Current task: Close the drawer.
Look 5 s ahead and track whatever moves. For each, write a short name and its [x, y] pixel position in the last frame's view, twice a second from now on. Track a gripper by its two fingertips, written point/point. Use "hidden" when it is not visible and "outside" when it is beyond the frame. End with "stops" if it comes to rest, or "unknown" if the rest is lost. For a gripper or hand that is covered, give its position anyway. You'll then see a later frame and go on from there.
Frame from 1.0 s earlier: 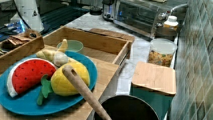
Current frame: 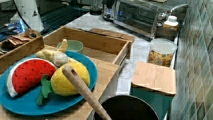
wooden drawer: [87, 49] [87, 49] [87, 49] [87, 49] [87, 49] [87, 49] [87, 49] [85, 51] [82, 53] [80, 55] hidden
light green bowl: [70, 48] [70, 48] [70, 48] [70, 48] [70, 48] [70, 48] [70, 49] [68, 50] [64, 52] [62, 54] hidden
black robot gripper: [110, 9]/[109, 8] outside outside outside outside outside [106, 37]/[106, 36] [104, 39]/[104, 37] [102, 41]/[101, 40] [98, 45]/[97, 43] [88, 54]/[87, 53]

